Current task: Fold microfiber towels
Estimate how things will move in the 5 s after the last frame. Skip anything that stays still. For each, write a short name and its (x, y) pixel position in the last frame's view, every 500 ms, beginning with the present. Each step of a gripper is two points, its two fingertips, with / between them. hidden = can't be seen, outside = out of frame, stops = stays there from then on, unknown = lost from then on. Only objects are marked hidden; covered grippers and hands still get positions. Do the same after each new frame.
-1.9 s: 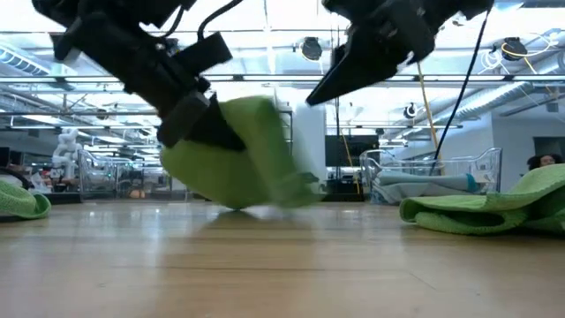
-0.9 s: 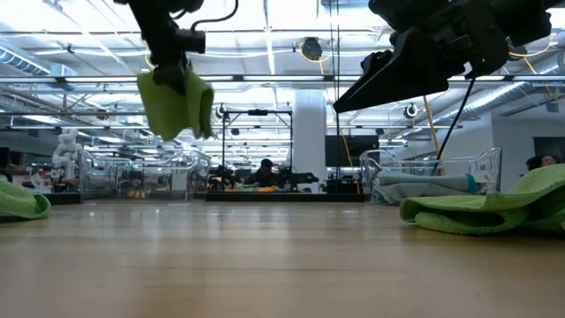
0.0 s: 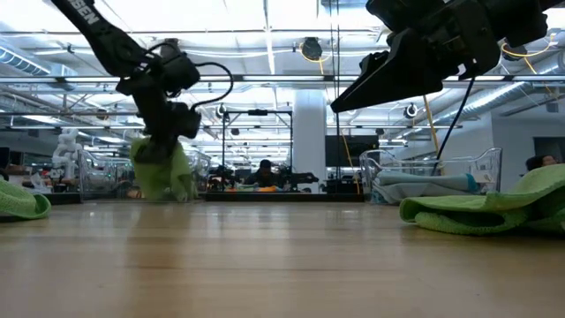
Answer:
folded green towel: (162, 170) (154, 172) (149, 176) (151, 175) (152, 178) (152, 179) (152, 180) (153, 181) (157, 181) stops
clear plastic bin: (145, 175) (145, 175) (152, 175) (155, 176) (155, 176) (156, 176) (157, 176) (158, 176) (161, 176) stops
robot's left gripper: (175, 158)/(175, 159) (165, 163)/(164, 164) (160, 170)/(154, 175) (164, 155)/(157, 165) (160, 160)/(155, 163) (157, 140)/(159, 140) (132, 151)/(135, 151) (135, 163)/(139, 165) (137, 151)/(139, 153) (133, 155)/(134, 159) (132, 162)/(132, 163)
robot's right gripper: (344, 105)/(335, 108) (345, 105)/(335, 108) (345, 105)/(335, 108) (345, 105)/(335, 108) (338, 94)/(329, 98) stops

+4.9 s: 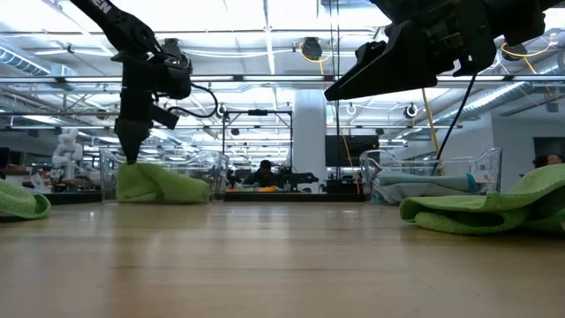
folded green towel: (159, 185) (157, 185) (155, 186) (154, 186) (154, 188) (154, 190) (154, 190) (152, 192) stops
robot's left gripper: (130, 164)/(130, 165) (137, 158)/(137, 159) (144, 147)/(143, 150) (143, 169)/(144, 169) (136, 193)/(136, 193) (142, 172)/(143, 172) (141, 181)/(141, 181) (133, 200)/(133, 200) (137, 182)/(137, 182) (166, 111)/(166, 110) (135, 82)/(136, 78)
robot's right gripper: (339, 94)/(329, 97) (339, 95)/(329, 97) (339, 94)/(329, 97) (338, 93)/(328, 95) (338, 94)/(328, 96) (340, 96)/(329, 98) (338, 95)/(328, 97) (339, 95)/(328, 96) (339, 95)/(328, 96) (342, 100)/(332, 103) (352, 97)/(340, 102)

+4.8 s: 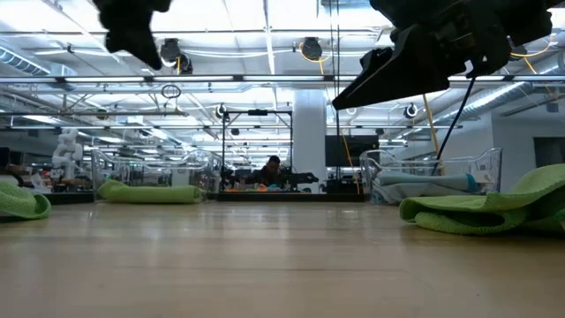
green towel with white tag: (14, 201) (14, 201) (14, 201) (18, 198) (59, 184) (185, 157) (259, 144) (256, 147) (252, 153) (247, 159) (249, 154)
robot's left gripper: (161, 71)/(162, 70) (111, 107)/(107, 104) (62, 180)/(44, 182) (35, 210)/(19, 213) (137, 146)/(136, 146) (239, 17)/(240, 17) outside (249, 7)/(249, 6) (242, 51)/(242, 50) (245, 54)/(244, 54) (251, 45)/(250, 45)
robot's right gripper: (348, 102)/(337, 105) (353, 96)/(341, 102) (355, 95)/(342, 102) (362, 76)/(345, 85) (361, 67)/(346, 82) (313, 58)/(310, 74) (303, 170)/(311, 173) (317, 197)/(327, 192) (280, 131)/(286, 140) (245, 83)/(249, 93) (249, 88)/(245, 102)

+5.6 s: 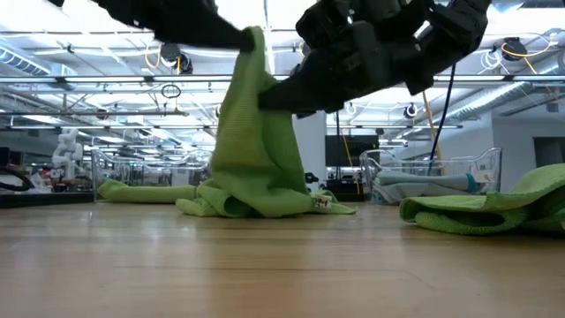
green towel with white tag: (258, 154) (284, 162) (287, 148) (290, 151) (300, 161) (299, 161) stops
robot's left gripper: (256, 45)/(254, 44) (232, 86)/(238, 83) (278, 83)/(297, 78) (273, 148)/(283, 153) (233, 121)/(233, 121) (279, 83)/(281, 79) (314, 92)/(327, 78) (313, 83)/(321, 79) (291, 94)/(291, 94) (298, 88)/(298, 88) (298, 91)/(298, 92)
robot's right gripper: (256, 105)/(255, 105) (304, 99)/(304, 99) (293, 68)/(293, 68) (297, 76)/(297, 76) (325, 108)/(324, 109) (322, 102)/(322, 106) (318, 97)/(320, 103) (326, 111)/(329, 112) (334, 86)/(327, 104) (309, 62)/(299, 85) (312, 53)/(302, 71)

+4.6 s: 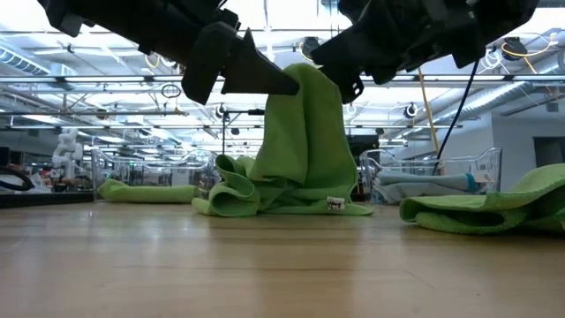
green towel with white tag: (296, 159) (295, 161) (295, 162) (295, 162) (294, 163) (294, 163) (302, 161) (309, 160) (312, 161) (314, 163) (301, 155)
robot's left gripper: (298, 88)/(298, 88) (297, 94)/(298, 94) (297, 97)/(297, 97) (298, 96)/(298, 96) (298, 96)/(299, 96) (298, 99)/(299, 99) (287, 128)/(292, 130) (264, 134)/(271, 139) (281, 166)/(285, 171) (263, 191)/(266, 203) (259, 187)/(260, 188)
robot's right gripper: (309, 61)/(297, 85) (311, 49)/(302, 64) (319, 56)/(315, 61) (316, 78)/(310, 88) (310, 83)/(308, 87) (310, 73)/(310, 73) (335, 40)/(335, 40) (376, 66)/(376, 66) (382, 83)/(382, 83) stops

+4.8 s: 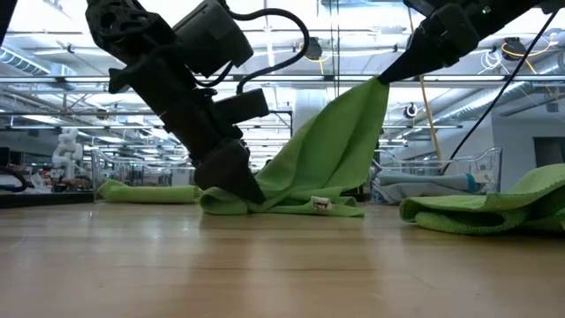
green towel with white tag: (316, 163) (278, 141) (259, 133) (270, 146) (282, 156) (298, 158) (308, 160) (309, 162) (309, 163) (295, 141) (281, 119)
robot's left gripper: (260, 195)/(263, 201) (256, 104)/(256, 104) (213, 57)/(213, 57) (216, 106)/(216, 107) (235, 119)/(237, 120) (235, 124)/(236, 125) (280, 148)/(277, 148) (266, 184)/(260, 189) (259, 173)/(258, 173) (223, 74)/(223, 74) outside
robot's right gripper: (379, 80)/(379, 80) (367, 54)/(367, 54) outside (370, 16)/(370, 16) (370, 18)/(370, 18) (371, 17)/(371, 17) (372, 16)/(371, 16) (372, 21)/(372, 21) (371, 25)/(371, 25) (375, 15)/(374, 15) outside

